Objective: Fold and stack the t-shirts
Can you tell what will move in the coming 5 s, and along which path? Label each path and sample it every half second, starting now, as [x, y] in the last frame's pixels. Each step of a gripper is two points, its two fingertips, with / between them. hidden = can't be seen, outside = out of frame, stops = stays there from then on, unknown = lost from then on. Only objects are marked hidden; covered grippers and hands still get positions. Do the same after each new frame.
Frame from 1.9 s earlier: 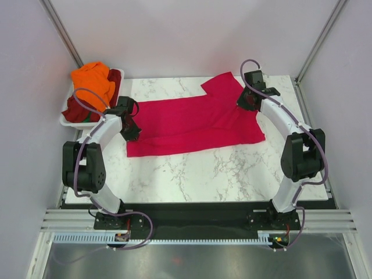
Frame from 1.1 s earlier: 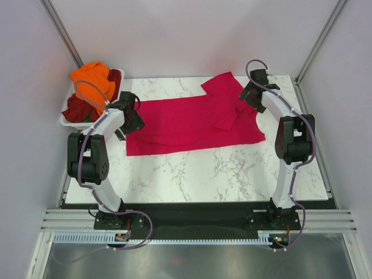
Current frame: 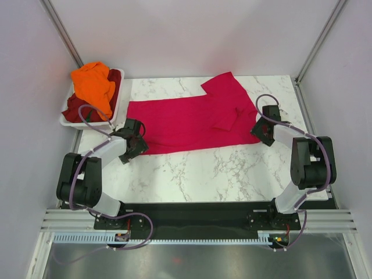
crimson t-shirt: [198, 120] [198, 120] [198, 120] [204, 128] [207, 136] stops
robot's left gripper: [129, 160]/[143, 151] [126, 156]/[140, 146] [134, 149]/[134, 149] [136, 154]/[136, 154] [141, 175]/[155, 164] [122, 147]/[141, 141] [120, 149]/[140, 143] stops
robot's right gripper: [254, 134]/[264, 142] [256, 137]/[258, 138] [256, 137]/[257, 137] [267, 148]/[268, 149] [265, 150]/[278, 164] [240, 152]/[248, 157] [239, 148]/[245, 151] [241, 148]/[241, 148] [239, 143]/[239, 143] [236, 140]/[237, 140] [222, 120]/[230, 123]

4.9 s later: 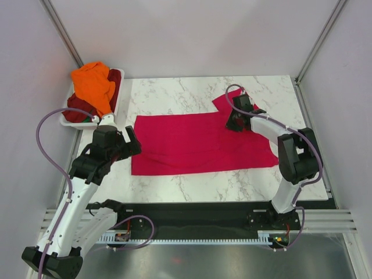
robot's left gripper: [119, 150]/[139, 144] [120, 150]/[140, 144] [121, 151]/[140, 145] [121, 151]/[141, 145] [120, 151]/[140, 145] [120, 151]/[140, 145] [136, 114]/[151, 110] [138, 115]/[151, 112] [135, 117]/[145, 114] [140, 115]/[143, 114] [139, 117]/[139, 117]
robot's right gripper: [226, 127]/[229, 128] [227, 114]/[238, 117] [239, 76]/[253, 81] [238, 89]/[252, 93] [241, 87]/[251, 90] [244, 89]/[244, 89] [240, 94]/[240, 94] [239, 96]/[239, 96] [237, 95]/[237, 95] [241, 98]/[241, 98] [239, 98]/[239, 98]

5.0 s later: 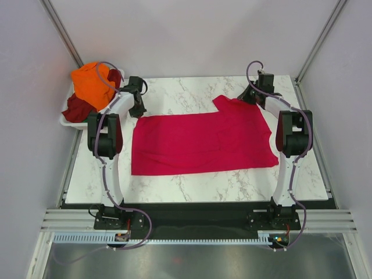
crimson t-shirt: [207, 139] [207, 139] [206, 143] [205, 148] [205, 150] [205, 150] [205, 151] [204, 151] [201, 146] [198, 140] [205, 137]
robot's left gripper: [139, 117]/[139, 117] [135, 114]/[135, 114] [133, 125]/[133, 125] [131, 134]/[131, 134] [130, 138]/[130, 138] [129, 135]/[129, 135] [123, 154]/[136, 148] [131, 145]/[144, 140] [138, 152]/[150, 148] [149, 154]/[161, 152] [185, 173]/[199, 173]
robot's right gripper: [239, 98]/[239, 98] [242, 86]/[242, 86] [254, 107]/[254, 107] [261, 119]/[261, 119] [265, 127]/[265, 127] [271, 125]/[271, 125] [272, 143]/[287, 158] [255, 143]/[269, 156] [243, 138]/[257, 149] [235, 117]/[247, 128] [210, 86]/[221, 94]

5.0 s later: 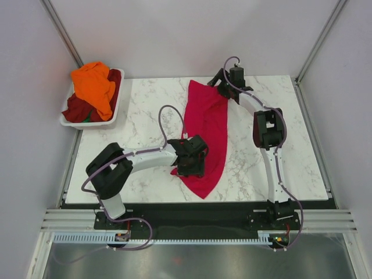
crimson t-shirt: [205, 137] [207, 144] [208, 144] [208, 144] [207, 144] [207, 145] [207, 144] [207, 128] [208, 124] stops
robot's left gripper: [188, 176]/[202, 176] [202, 176]/[221, 176] [179, 180]/[195, 181] [172, 192]/[185, 193] [175, 193]/[185, 194] [185, 195]/[185, 195] [184, 196]/[184, 196] [187, 152]/[187, 152] [189, 133]/[189, 133] [185, 124]/[188, 124] [169, 116]/[181, 112]
robot's right gripper: [209, 84]/[220, 92] [211, 72]/[224, 77] [225, 125]/[241, 130] [224, 184]/[237, 187] [221, 197]/[229, 199] [226, 199]/[226, 199] [228, 193]/[228, 193] [232, 147]/[232, 147] [231, 130]/[231, 130] [224, 118]/[235, 121] [227, 107]/[241, 112]

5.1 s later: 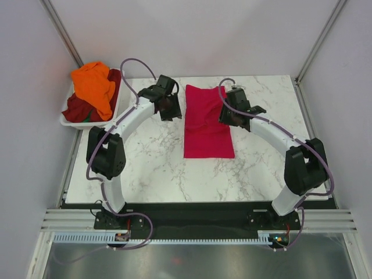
crimson t-shirt: [208, 123] [208, 123] [206, 124] [203, 127] [203, 127] [203, 128] [202, 134] [202, 126] [201, 121] stops
robot's left gripper: [173, 120]/[181, 118] [190, 142]/[195, 141] [185, 151]/[190, 150] [175, 149]/[189, 148] [173, 161]/[185, 160] [180, 159]/[180, 159] [178, 166]/[178, 166] [182, 131]/[182, 131] [184, 103]/[184, 103] [175, 94]/[190, 89] [165, 108]/[181, 103]
robot's right gripper: [220, 119]/[227, 121] [206, 134]/[209, 135] [207, 109]/[214, 110] [220, 131]/[236, 135] [221, 156]/[232, 160] [222, 161]/[222, 161] [225, 170]/[225, 170] [225, 133]/[225, 133] [225, 107]/[225, 107] [220, 95]/[233, 100] [217, 107]/[233, 112]

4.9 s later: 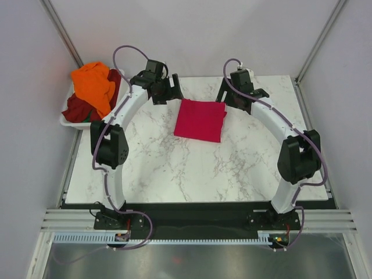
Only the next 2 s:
crimson t-shirt: [200, 120] [199, 120] [206, 115] [249, 98] [259, 94]
robot's left gripper: [168, 103]/[183, 98] [151, 120]/[169, 117] [137, 133]/[156, 130] stops
robot's right gripper: [219, 99]/[236, 105] [214, 117]/[227, 123] [223, 114]/[223, 114] [269, 95]/[272, 96] [280, 87]/[297, 92]

